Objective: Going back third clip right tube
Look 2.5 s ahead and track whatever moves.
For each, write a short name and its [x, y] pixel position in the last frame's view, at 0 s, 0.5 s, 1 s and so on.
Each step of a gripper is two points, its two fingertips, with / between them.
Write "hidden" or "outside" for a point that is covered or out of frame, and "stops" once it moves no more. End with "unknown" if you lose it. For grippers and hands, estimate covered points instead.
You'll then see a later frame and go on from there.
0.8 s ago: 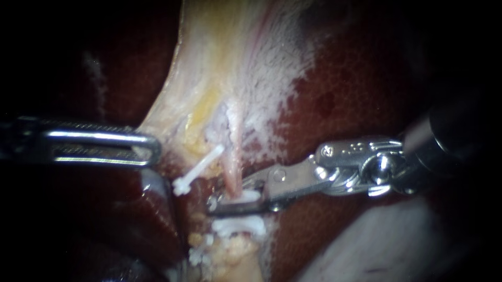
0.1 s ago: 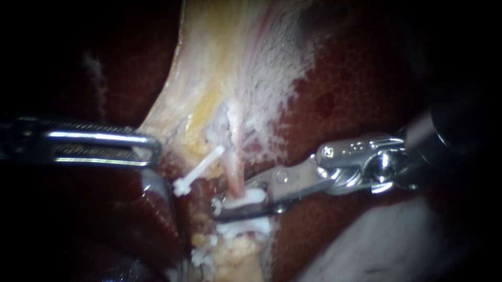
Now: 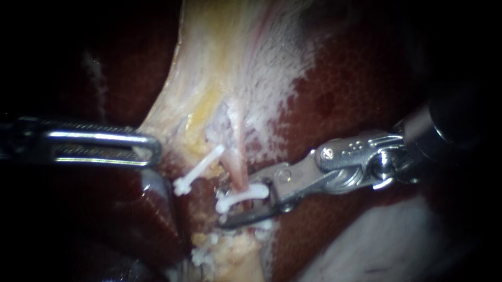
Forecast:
white surgical clip: [242, 197] [240, 194] [238, 191] [238, 189] [242, 187] [244, 186]
white surgical clip: [198, 171] [198, 168] [197, 166] [200, 165] [217, 165] [227, 165]
left gripper: [160, 150]/[153, 160] [159, 147]/[152, 157] [158, 146]/[151, 154] [162, 146]/[155, 155] [180, 151]/[173, 160] [191, 154]/[184, 163]
right gripper: [220, 193]/[220, 226] [247, 172]/[245, 218] [273, 151]/[272, 207] [294, 134]/[295, 191] [295, 138]/[296, 195] [296, 140]/[297, 198]

